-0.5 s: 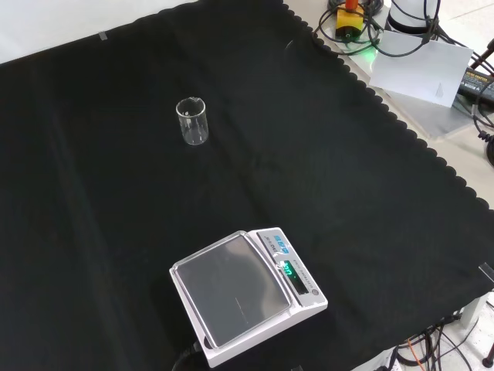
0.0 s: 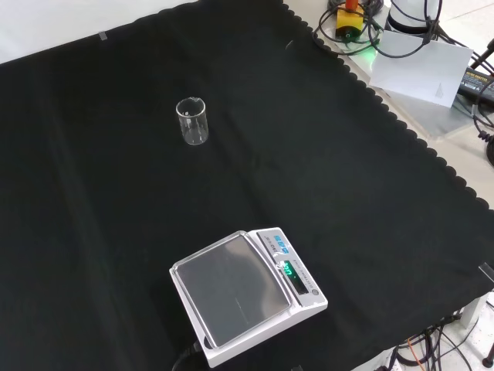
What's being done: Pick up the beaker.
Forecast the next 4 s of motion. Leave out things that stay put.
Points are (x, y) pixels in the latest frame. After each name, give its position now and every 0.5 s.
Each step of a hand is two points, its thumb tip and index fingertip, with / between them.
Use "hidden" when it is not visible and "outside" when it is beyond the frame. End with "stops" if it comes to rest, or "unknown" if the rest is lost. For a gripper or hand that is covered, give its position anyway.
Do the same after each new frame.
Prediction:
five-fingered robot hand: outside outside (253, 27)/(177, 1) (240, 51)/(165, 23) (223, 72)/(153, 46) (214, 98)/(147, 76) (212, 122)/(147, 106) (208, 128)/(146, 115) (205, 134)/(146, 123)

